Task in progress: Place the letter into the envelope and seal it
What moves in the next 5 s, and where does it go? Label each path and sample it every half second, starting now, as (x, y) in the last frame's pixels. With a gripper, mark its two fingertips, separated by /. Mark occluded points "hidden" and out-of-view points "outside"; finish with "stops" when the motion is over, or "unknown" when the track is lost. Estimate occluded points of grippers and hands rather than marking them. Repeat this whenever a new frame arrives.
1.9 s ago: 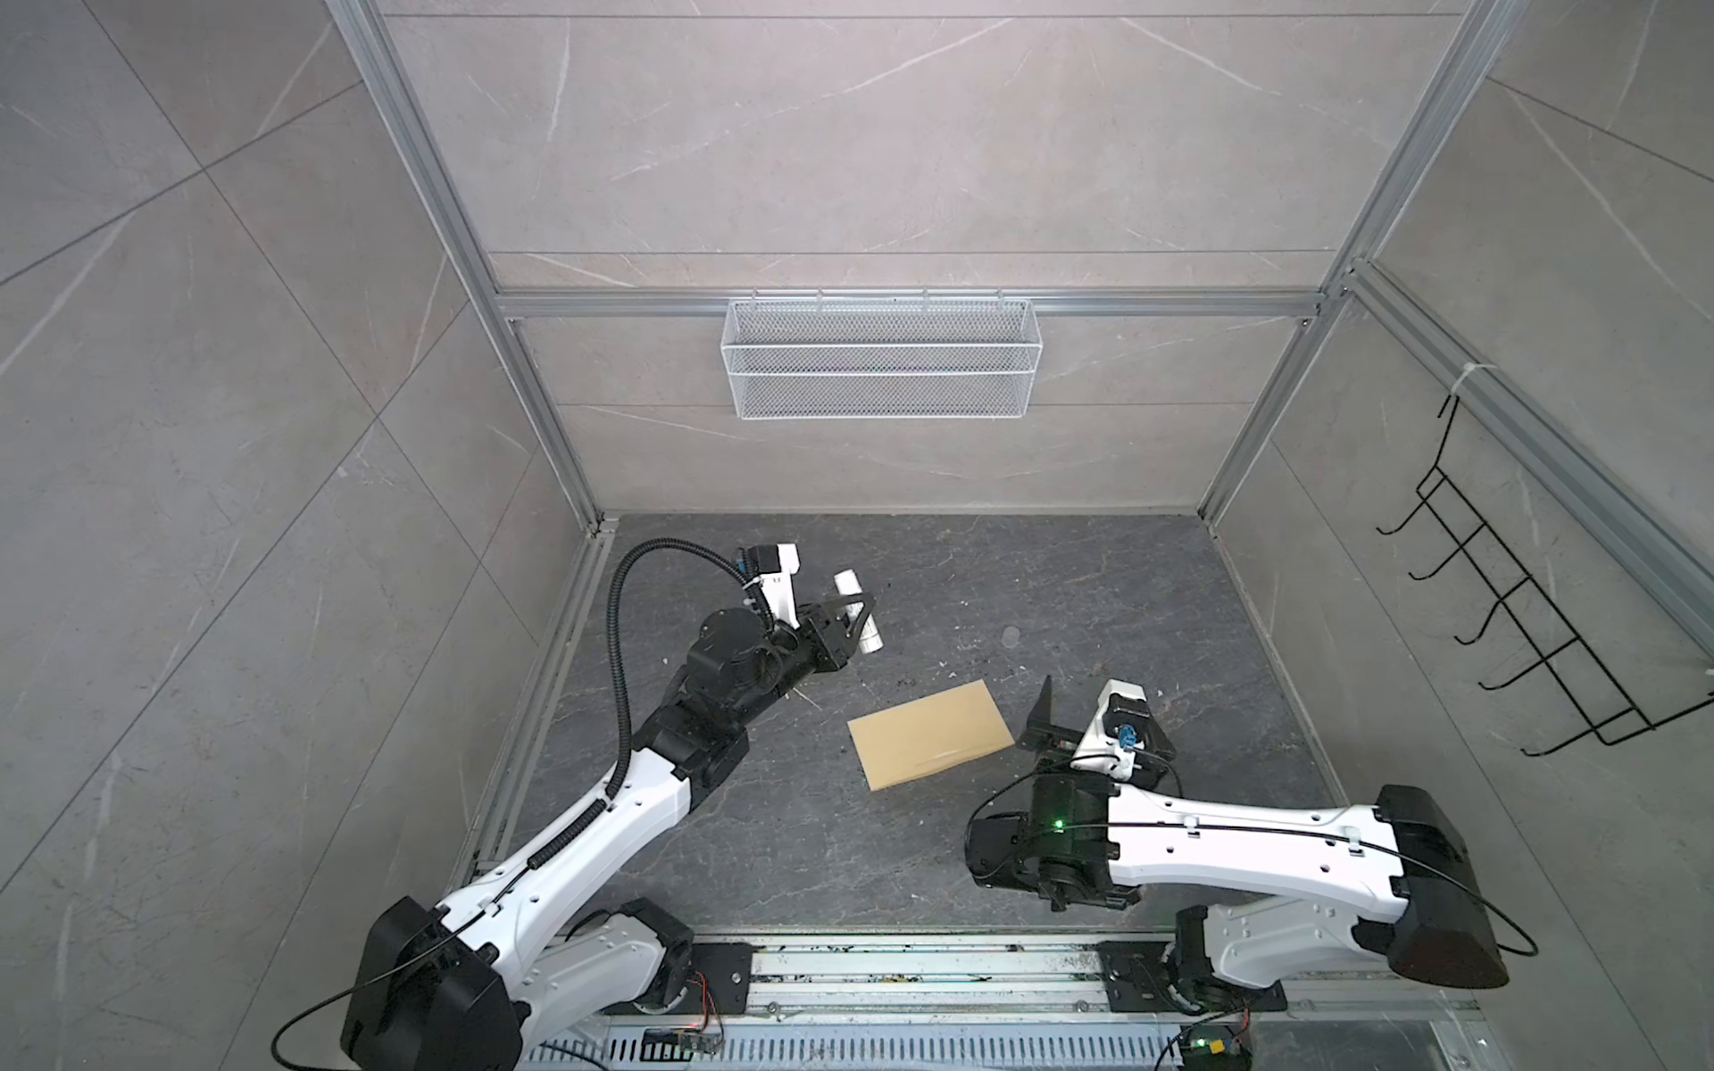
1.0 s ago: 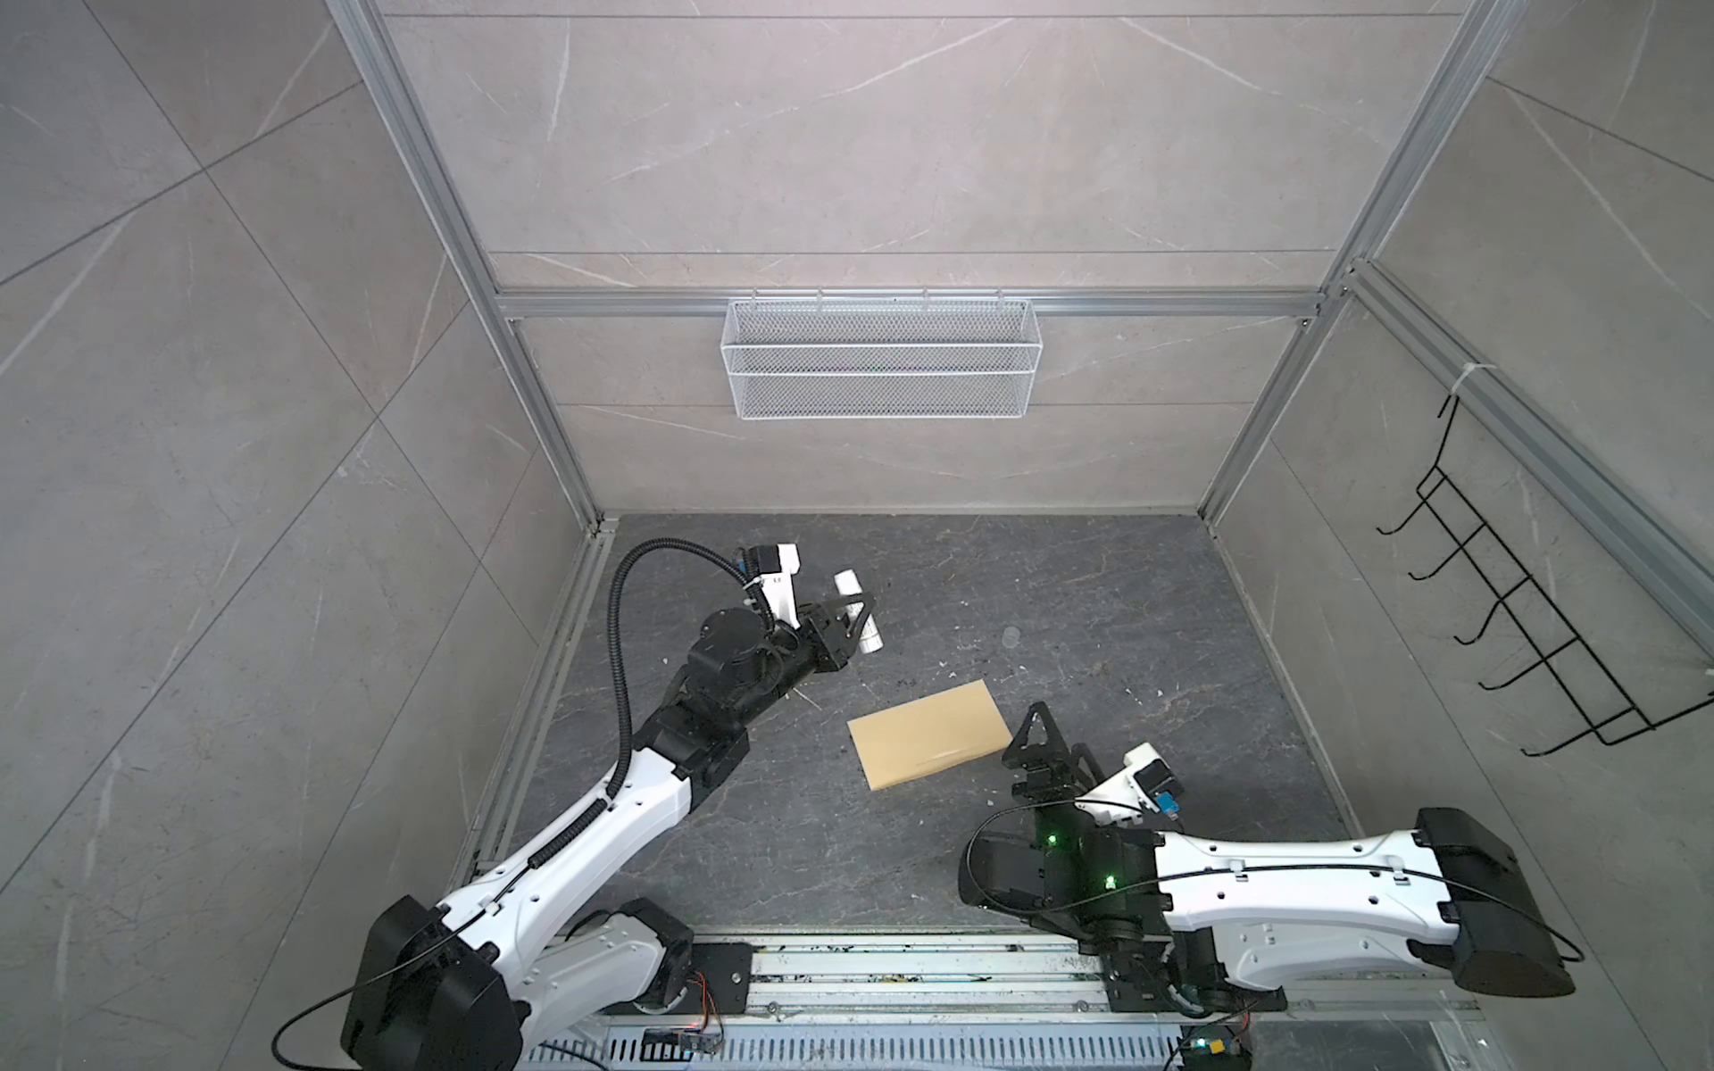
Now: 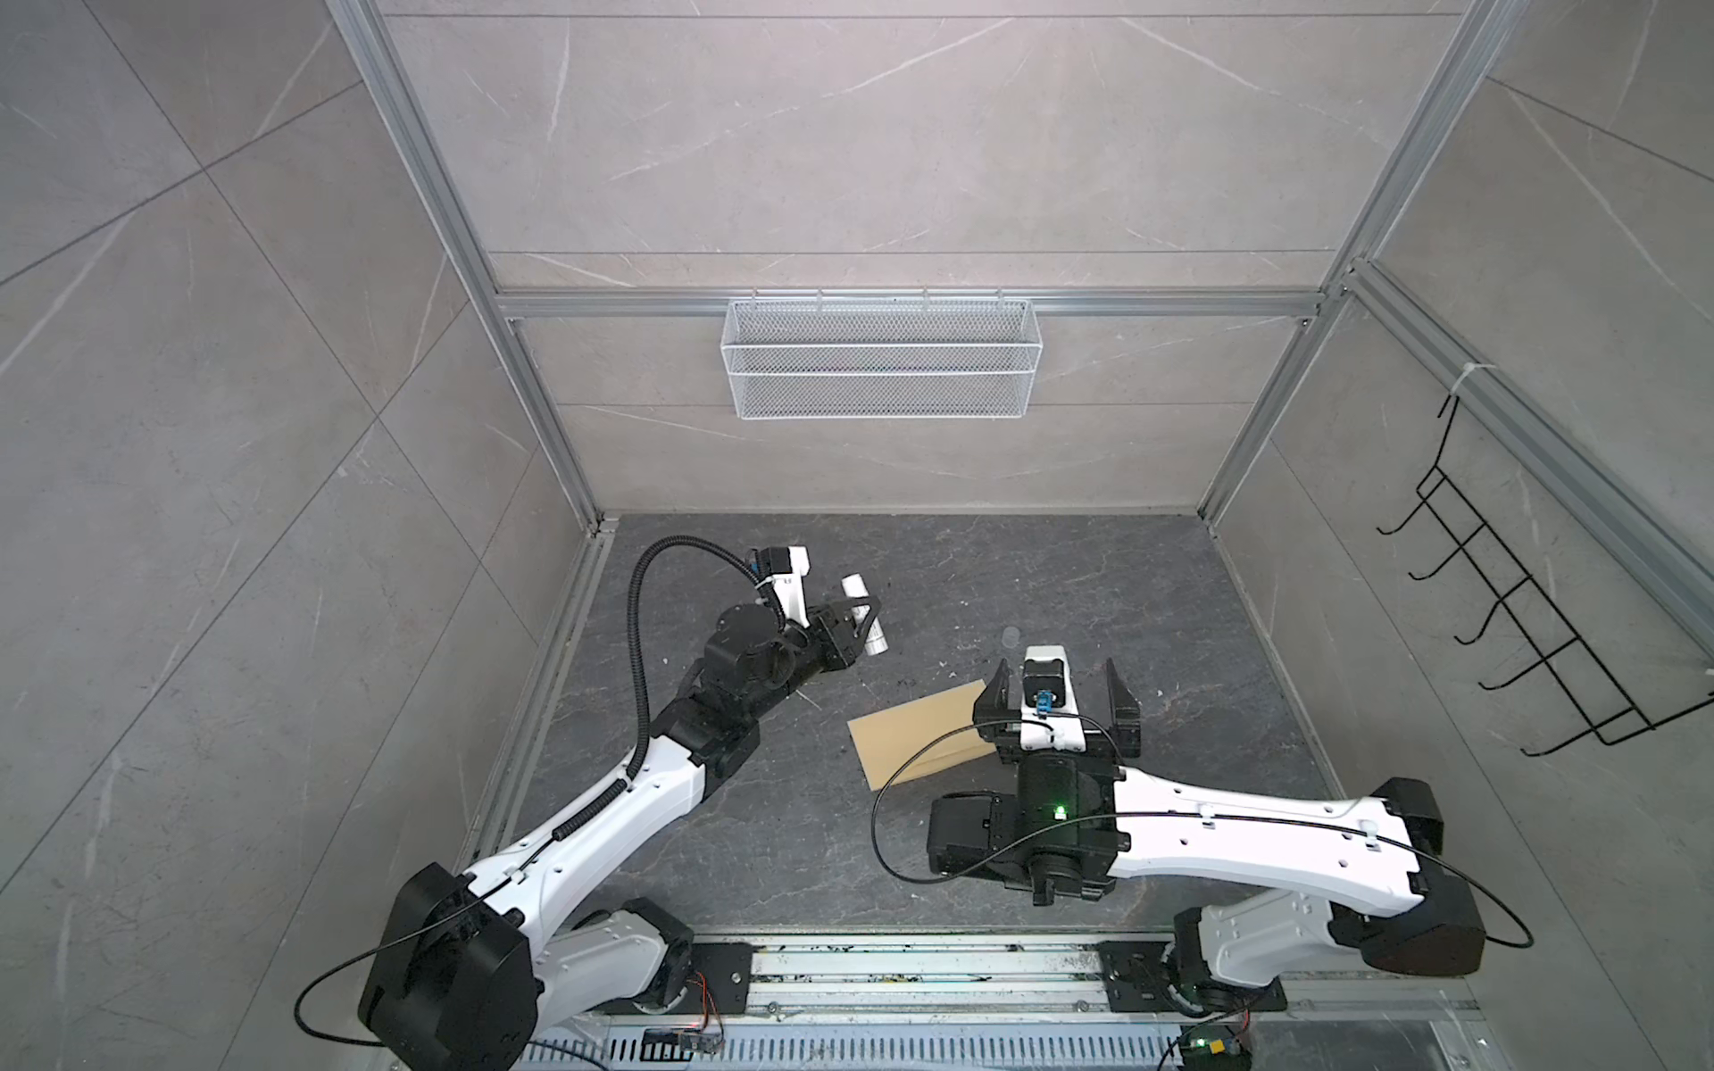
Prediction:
right gripper: (1004, 659)/(1109, 659) (1090, 643)/(1203, 680) (1110, 688)/(1199, 762) (1115, 720)/(1182, 813) (1071, 693)/(1154, 763) (1036, 652)/(1125, 704) (1043, 628)/(1086, 684) (1046, 601)/(1054, 657) (1036, 587)/(1078, 623) (1059, 606)/(1117, 641) (1106, 640)/(1144, 691)

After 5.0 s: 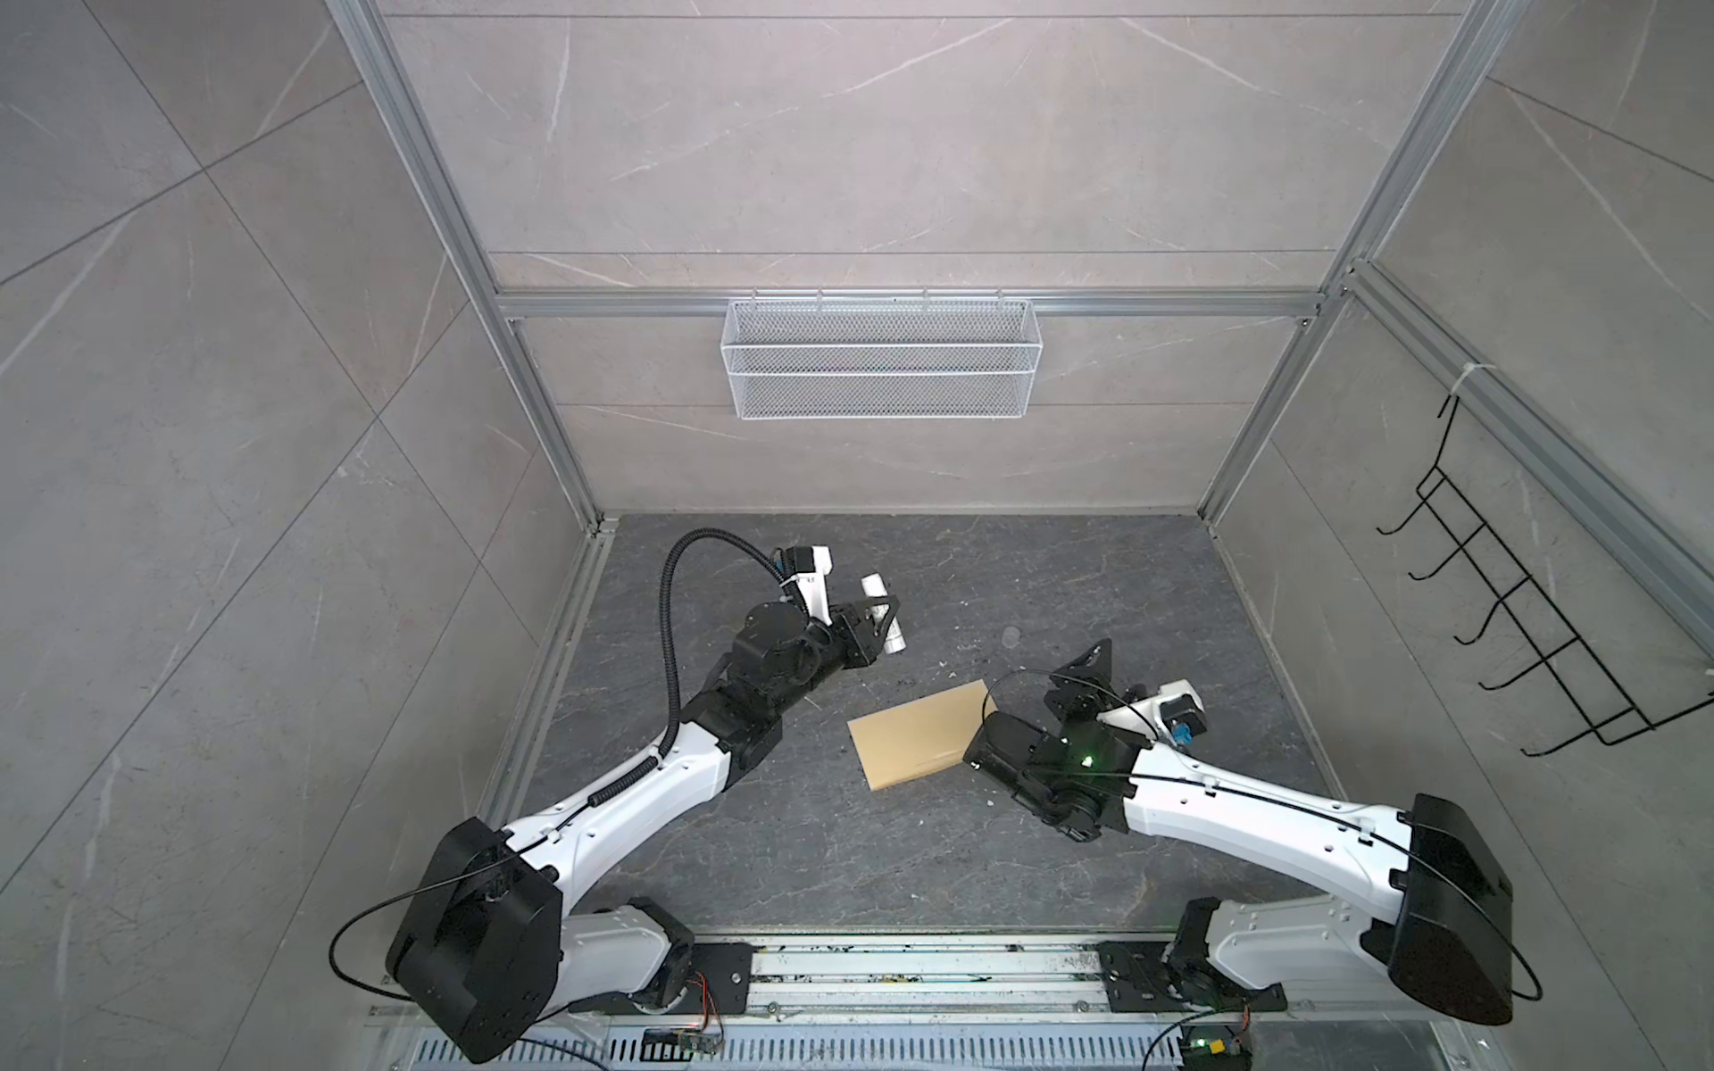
white glue stick: (884, 613) (884, 613) (884, 613) (889, 602) (896, 582) (901, 585) (905, 586) (905, 586) (904, 585) (931, 579) hidden
left gripper: (897, 600)/(884, 605) (897, 600)/(884, 605) (897, 600)/(884, 605) (903, 589)/(889, 594) (905, 567)/(891, 574) (907, 567)/(894, 577) (910, 568)/(897, 578) (909, 568)/(896, 578) (907, 568)/(893, 577) (905, 569)/(868, 576) (904, 601)/(862, 602)
right gripper: (1106, 640)/(1144, 691) (996, 527)/(964, 576) (975, 477)/(980, 487) (986, 549)/(994, 560) (943, 631)/(1000, 611) (911, 639)/(972, 595) (901, 619)/(940, 588) (903, 606)/(926, 586) (900, 600)/(919, 585) (928, 594)/(947, 579) (957, 618)/(973, 604)

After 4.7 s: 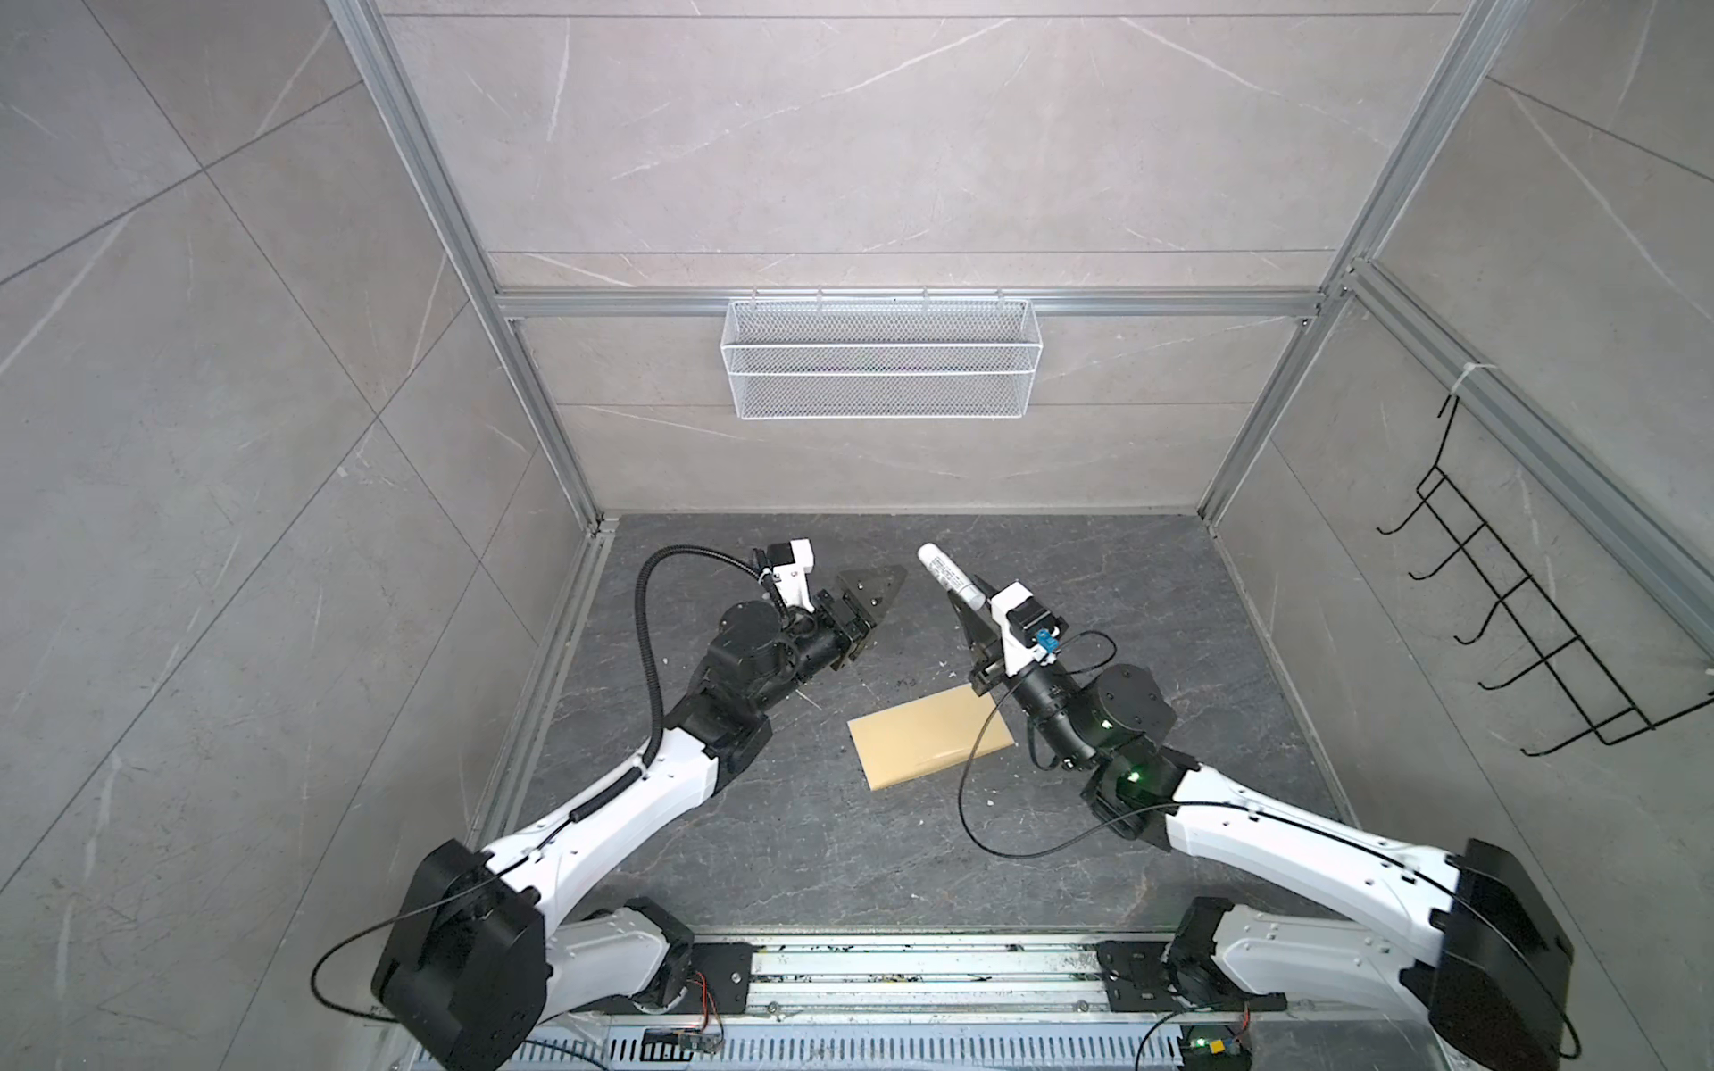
left gripper: (905, 570)/(852, 576) (904, 621)/(869, 619) (903, 673)/(886, 663) (894, 700)/(885, 689) (894, 719)/(888, 711) (892, 738)/(887, 730) stops
right gripper: (948, 592)/(967, 576) (963, 636)/(978, 623) (977, 679)/(989, 671) (959, 690)/(969, 682) (938, 695)/(949, 687) (911, 707)/(922, 699) (894, 712)/(905, 704) stops

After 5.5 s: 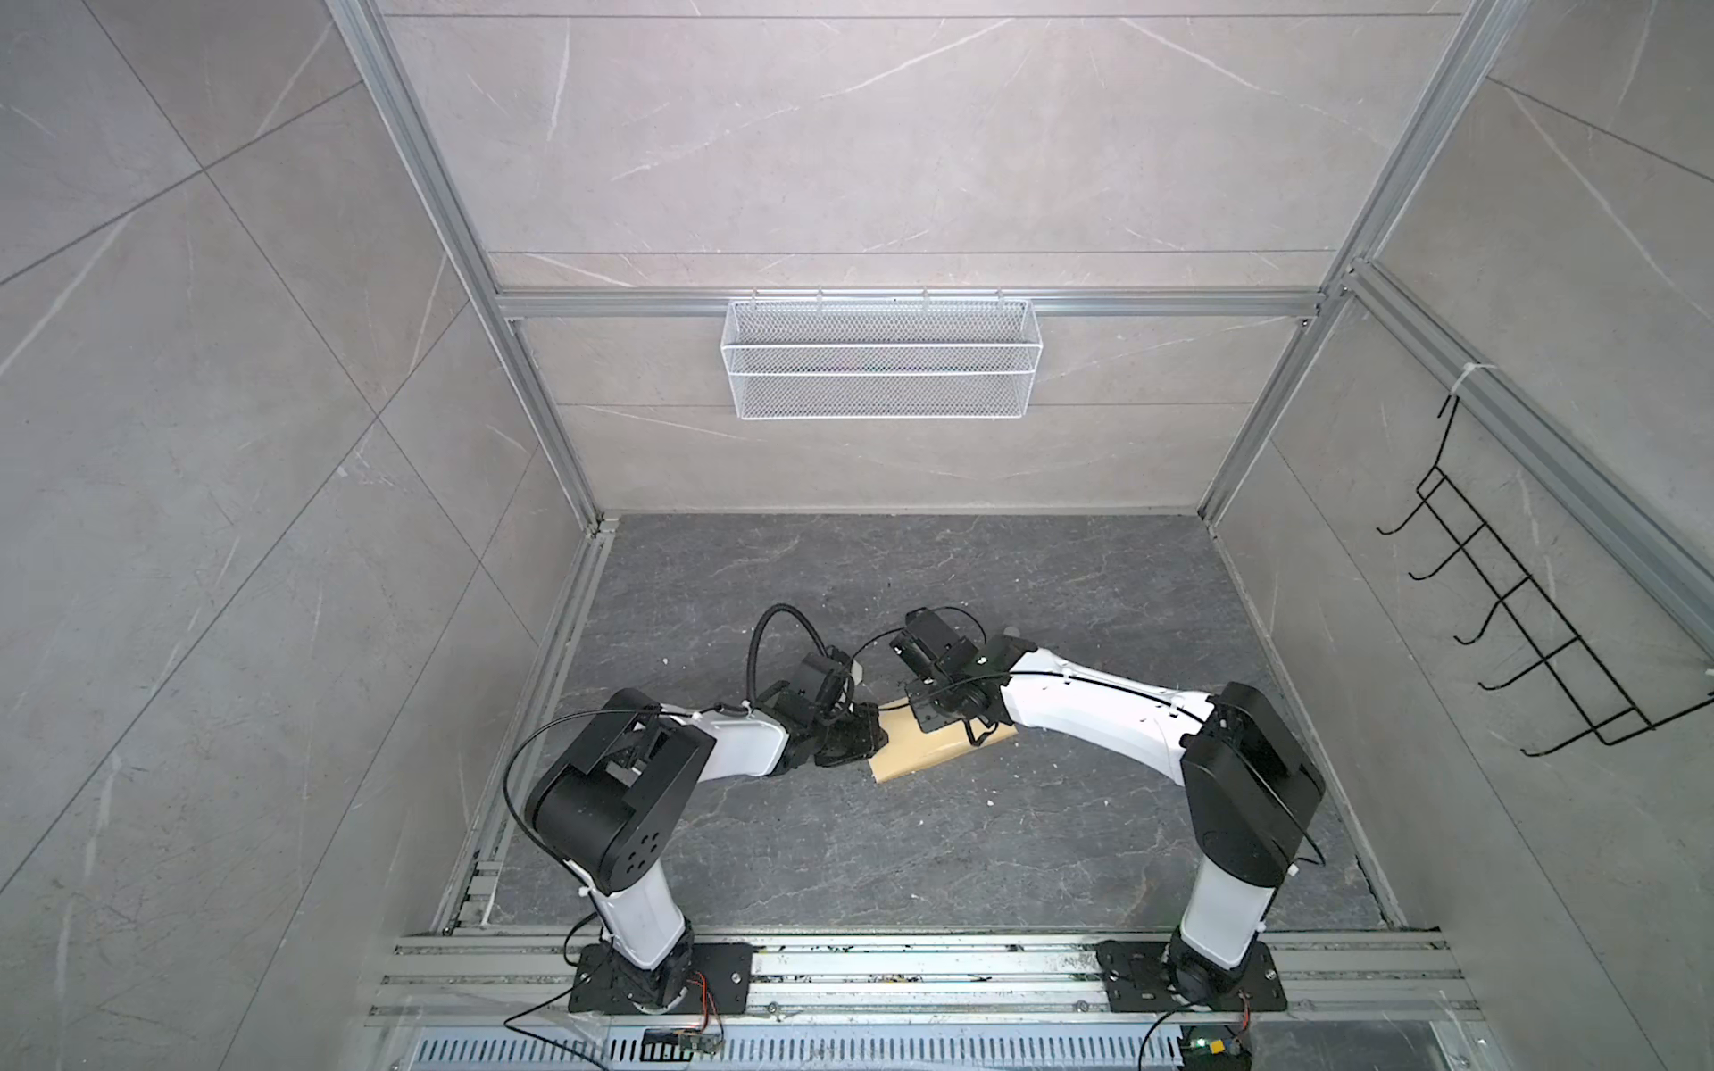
right gripper: (910, 707)/(921, 699) (935, 699)/(945, 691) (953, 685)/(964, 675) (927, 700)/(937, 691) (908, 711)/(919, 703) (923, 705)/(934, 697) (939, 693)/(950, 685) (928, 690)/(938, 680) (906, 708)/(916, 700) stops

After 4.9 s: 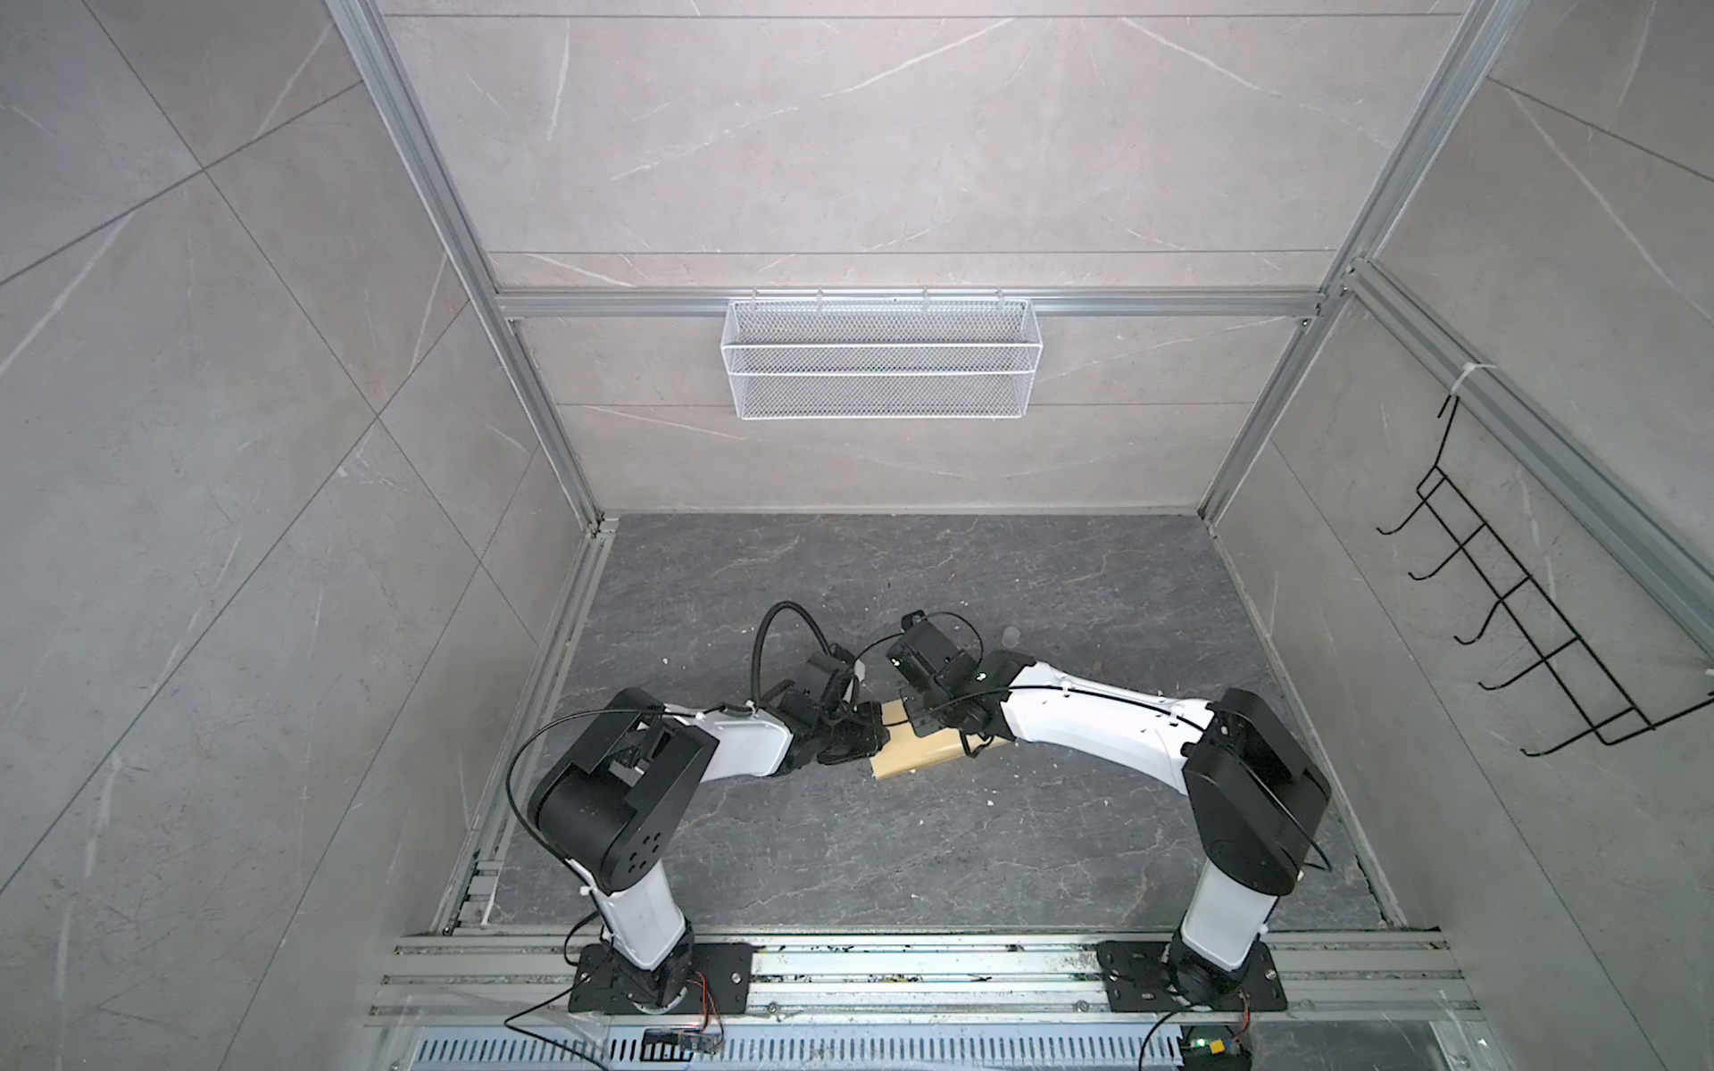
right gripper: (905, 710)/(916, 702) (932, 696)/(942, 687) (959, 683)/(968, 673) (972, 677)/(981, 666) (932, 701)/(942, 692) (908, 715)/(919, 707) (920, 711)/(930, 703) (945, 702)/(956, 693) (963, 691)/(974, 681) (936, 703)/(947, 694) (908, 716)/(919, 708)

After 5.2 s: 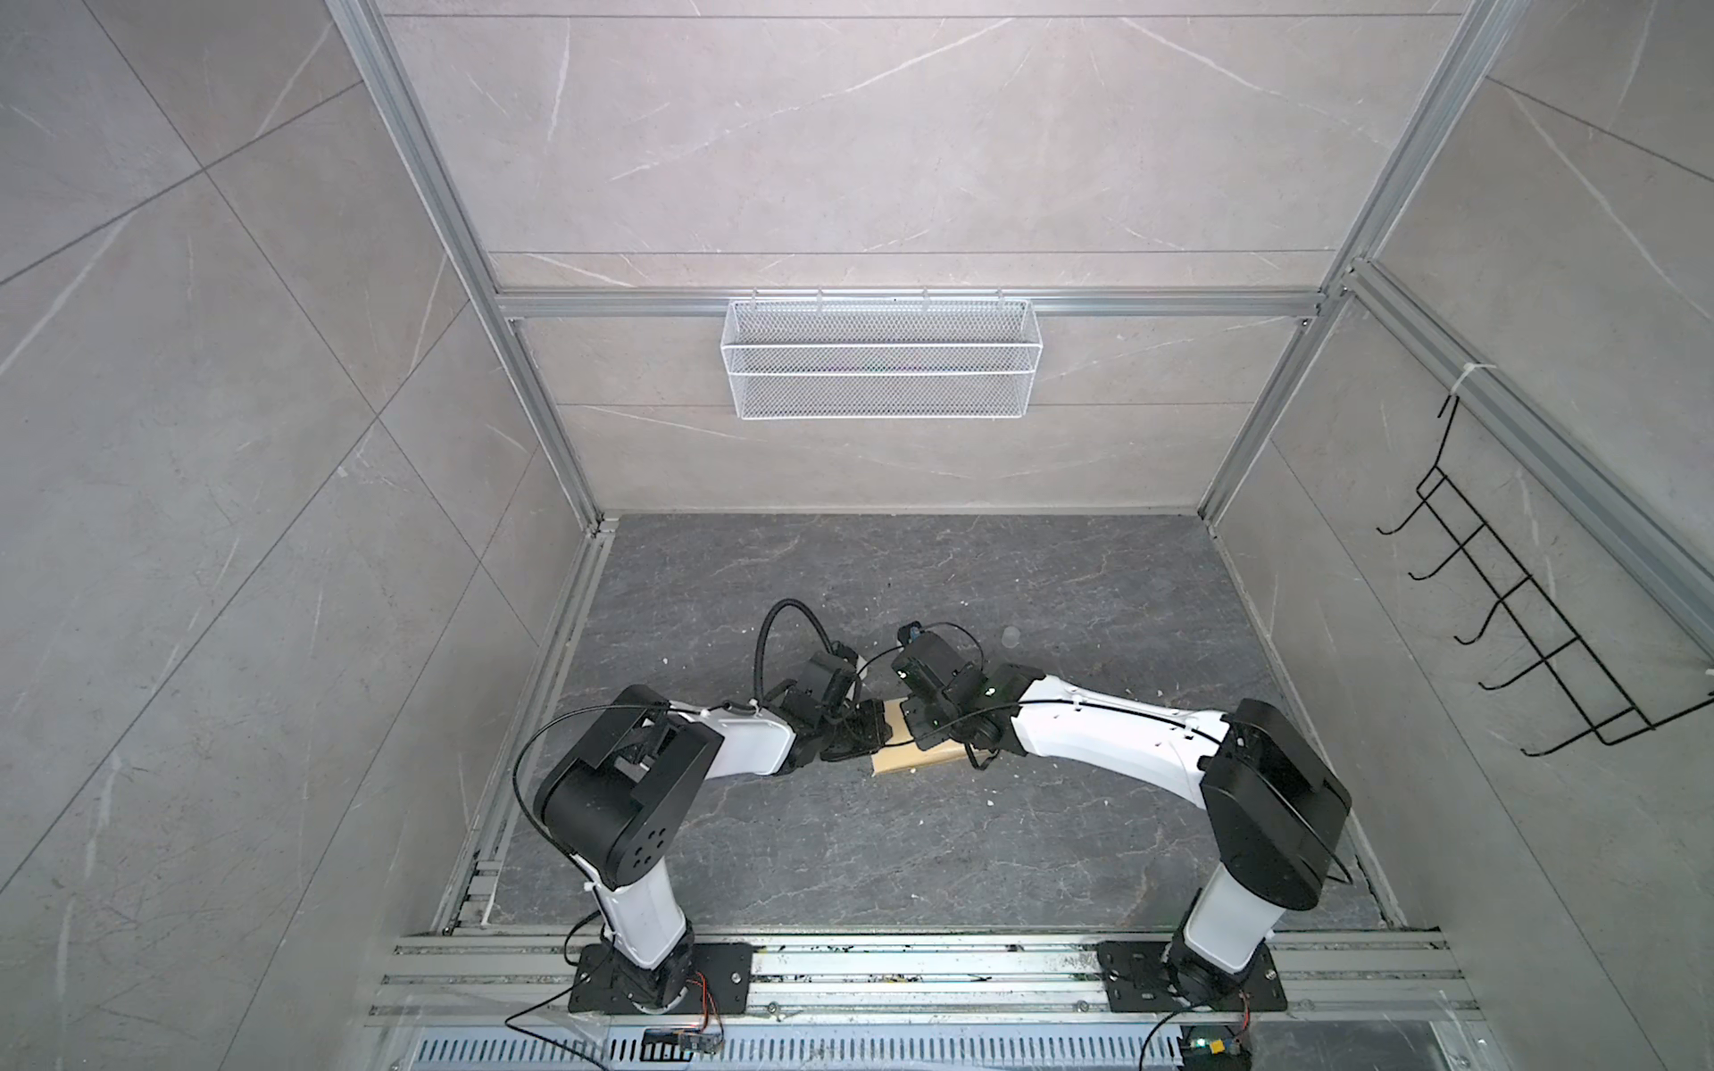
right gripper: (905, 718)/(916, 710) (940, 700)/(950, 692) (966, 682)/(974, 672) (986, 664)/(991, 651) (958, 684)/(965, 672) (930, 704)/(940, 693) (916, 714)/(926, 704) (911, 718)/(921, 709) (923, 711)/(933, 702) (961, 688)/(970, 678) (991, 669)/(999, 659)

